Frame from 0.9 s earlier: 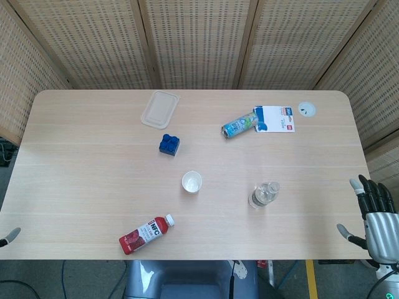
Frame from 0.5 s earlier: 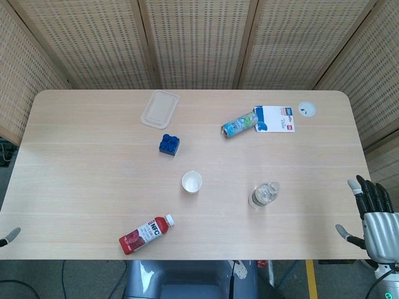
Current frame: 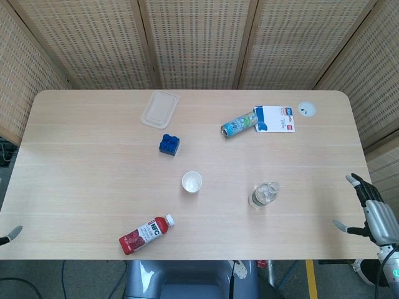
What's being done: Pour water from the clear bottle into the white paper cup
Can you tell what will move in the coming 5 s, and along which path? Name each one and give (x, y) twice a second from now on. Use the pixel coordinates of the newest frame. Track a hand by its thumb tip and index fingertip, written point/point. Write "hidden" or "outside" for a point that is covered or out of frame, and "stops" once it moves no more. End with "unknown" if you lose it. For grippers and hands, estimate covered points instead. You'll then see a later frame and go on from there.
clear plastic water bottle: (264, 195) (264, 195) (264, 195) (263, 195) (257, 197) (256, 191) (256, 182) (245, 175) (241, 172) (235, 171) (234, 170)
left robot hand: (21, 227)/(0, 181) (22, 225)/(1, 178) (22, 222)/(3, 174) (22, 220)/(2, 172) (22, 219)/(1, 171) stops
right robot hand: (333, 221)/(347, 176) (315, 216)/(318, 174) (283, 213)/(284, 175) (261, 206)/(262, 167) (250, 208)/(251, 170) (247, 202)/(246, 181) (252, 193)/(249, 172) (249, 184)/(244, 163) (245, 180)/(239, 161) (237, 179)/(231, 160) (236, 178)/(229, 159)

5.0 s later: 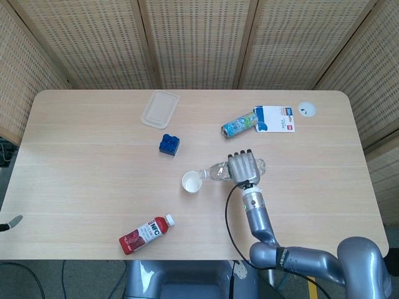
clear plastic water bottle: (234, 170) (234, 170) (234, 170) (229, 168) (236, 165) (242, 169) (243, 173) (247, 173) (249, 174) stops
left robot hand: (22, 216)/(0, 169) (22, 216)/(0, 169) (22, 216)/(0, 169) (22, 216)/(0, 169) (23, 217)/(1, 169) (24, 217)/(4, 169) (25, 218)/(6, 170) (26, 218)/(8, 171) stops
right robot hand: (236, 178)/(229, 159) (234, 177)/(228, 158) (234, 177)/(228, 158) (228, 178)/(224, 158) (226, 173)/(229, 155) (230, 177)/(238, 161) (231, 179)/(238, 164) (235, 179)/(241, 161) (238, 183)/(242, 154) (246, 185)/(252, 151) (264, 189)/(269, 152)

